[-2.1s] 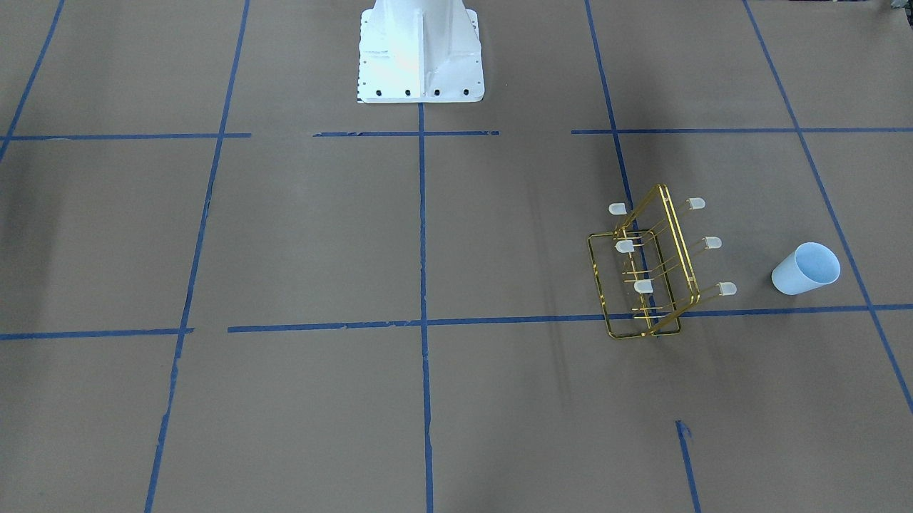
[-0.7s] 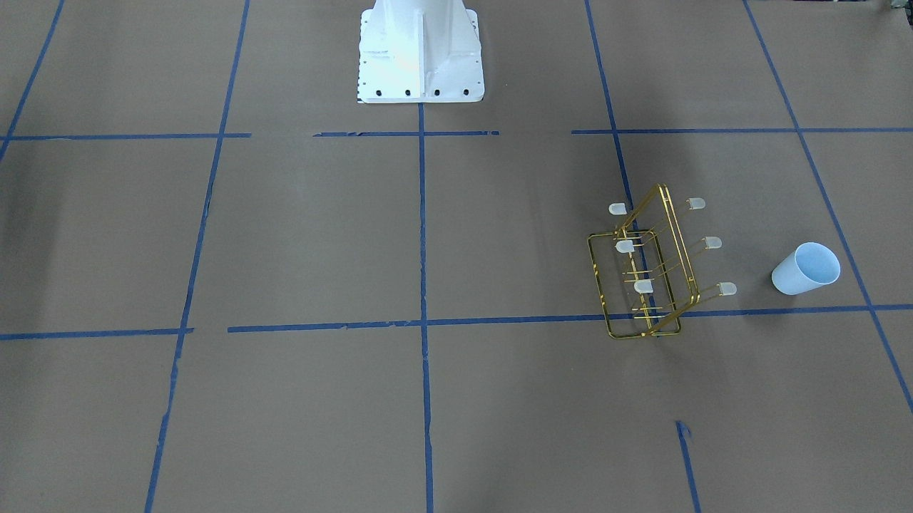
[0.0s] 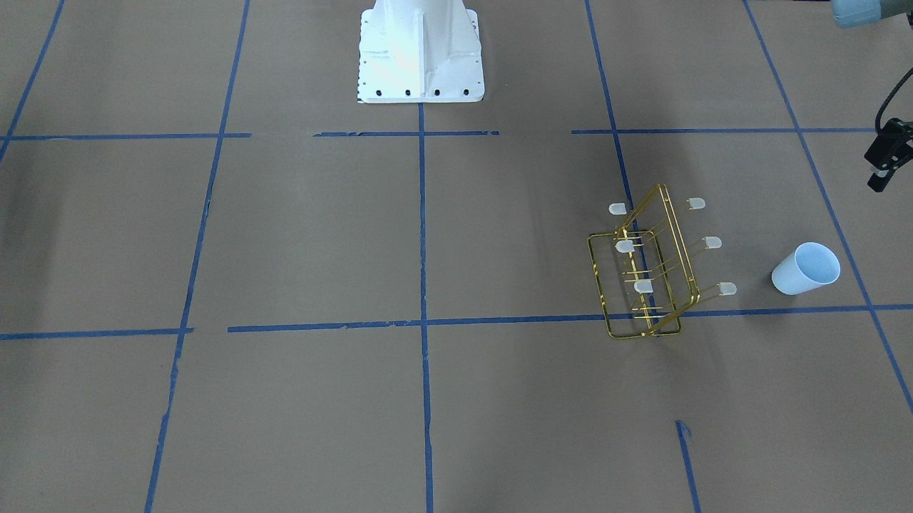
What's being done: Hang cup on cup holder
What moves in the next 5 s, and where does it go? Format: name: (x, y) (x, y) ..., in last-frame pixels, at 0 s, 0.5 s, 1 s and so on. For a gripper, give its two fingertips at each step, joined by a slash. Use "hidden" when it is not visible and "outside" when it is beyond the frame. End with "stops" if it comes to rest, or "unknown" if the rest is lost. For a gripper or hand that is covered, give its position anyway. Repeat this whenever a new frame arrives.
robot's left gripper: outside/(878, 188) (883, 184)/(831, 193) (837, 200)/(793, 213) (818, 210)/(779, 226) (810, 221)/(774, 238) (823, 234)/(786, 252) (822, 245)/(785, 263) (818, 255)/(781, 274) (811, 260)/(774, 280) (816, 261)/(780, 281) (823, 265)/(787, 286)

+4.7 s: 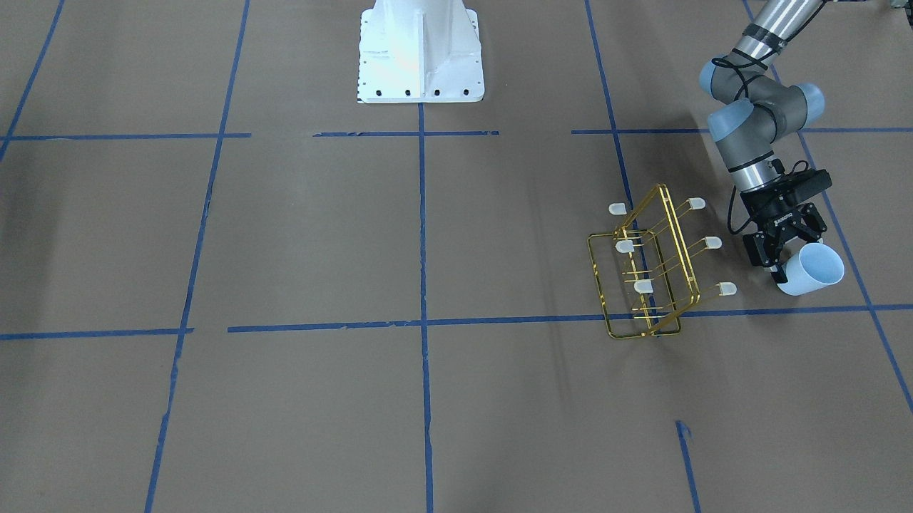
light blue cup: (810, 268) (812, 269) (814, 270) (830, 275) (855, 258) (885, 231) (907, 204) (890, 175) (852, 164) (827, 157) (807, 151)
robot's left gripper: (821, 262)/(784, 283) (824, 267)/(788, 289) (833, 270)/(798, 292) (837, 282)/(811, 299) (879, 293)/(849, 308) outside/(901, 271) outside (882, 200)/(907, 183) (827, 187)/(859, 170) (795, 178)/(840, 163) (772, 168)/(826, 156)

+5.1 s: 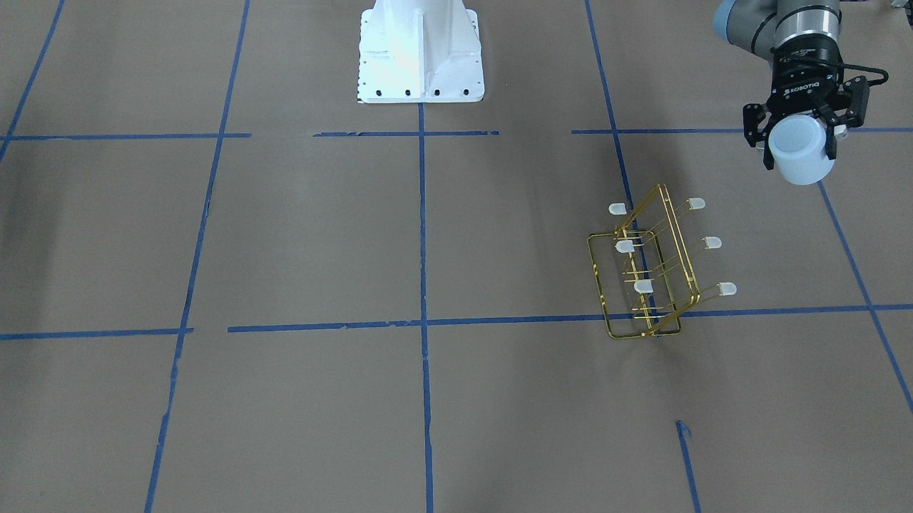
light blue cup: (802, 150) (782, 151) (764, 158) (749, 172) (733, 178) (716, 184) (709, 186) (705, 188) (695, 201) (685, 215) (684, 217)
robot's left gripper: (772, 166)/(828, 157) (761, 164)/(818, 161) (746, 168)/(797, 168) (727, 186)/(774, 187) (702, 193)/(746, 193) (694, 196)/(738, 196) (691, 195)/(735, 196) (687, 197)/(731, 198) (688, 199)/(732, 200) (681, 195)/(739, 196) (680, 192)/(740, 194)

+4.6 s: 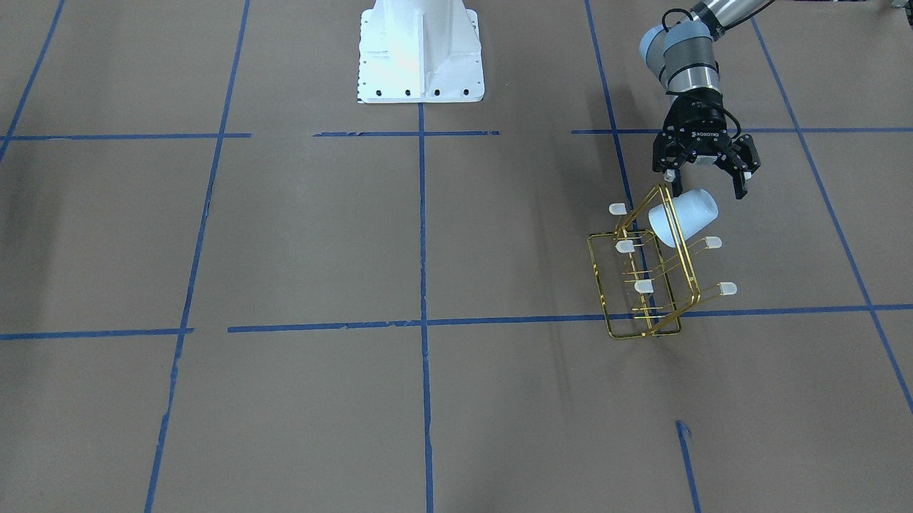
robot's left gripper: (680, 194)/(740, 196) (680, 192)/(740, 193) (684, 178)/(753, 176) (708, 180)/(782, 166) (759, 197)/(828, 179) (842, 225)/(905, 212) outside outside outside outside outside

